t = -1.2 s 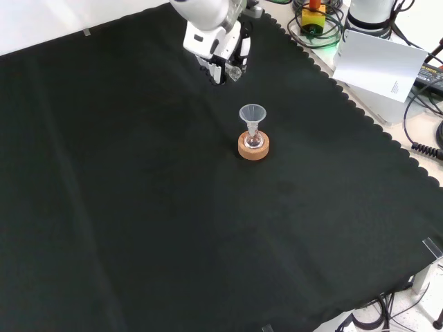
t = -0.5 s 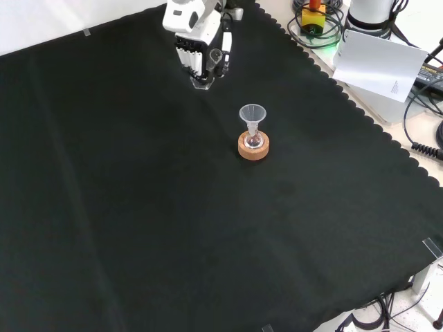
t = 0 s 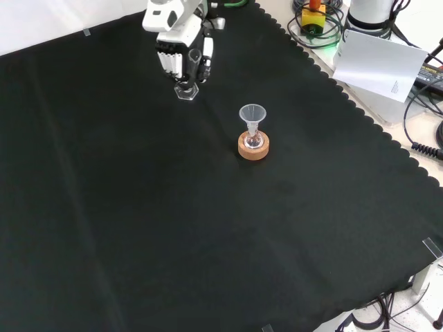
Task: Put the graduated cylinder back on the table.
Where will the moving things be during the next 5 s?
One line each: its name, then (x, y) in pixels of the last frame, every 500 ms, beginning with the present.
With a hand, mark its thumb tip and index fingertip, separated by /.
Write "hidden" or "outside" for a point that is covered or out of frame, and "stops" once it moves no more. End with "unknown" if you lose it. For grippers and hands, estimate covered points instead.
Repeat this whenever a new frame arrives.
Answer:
clear glass graduated cylinder: (190, 74) (173, 83) (162, 92) (156, 99) (154, 104) stops
white five-fingered robot hand: (201, 80)/(187, 84) (184, 89)/(169, 93) (171, 98)/(156, 102) (165, 105)/(150, 108) (163, 110)/(148, 114) (162, 111)/(146, 116) (163, 110)/(145, 116) (163, 109)/(144, 116) (165, 101)/(138, 108) (168, 85)/(131, 90) (170, 63)/(125, 65)

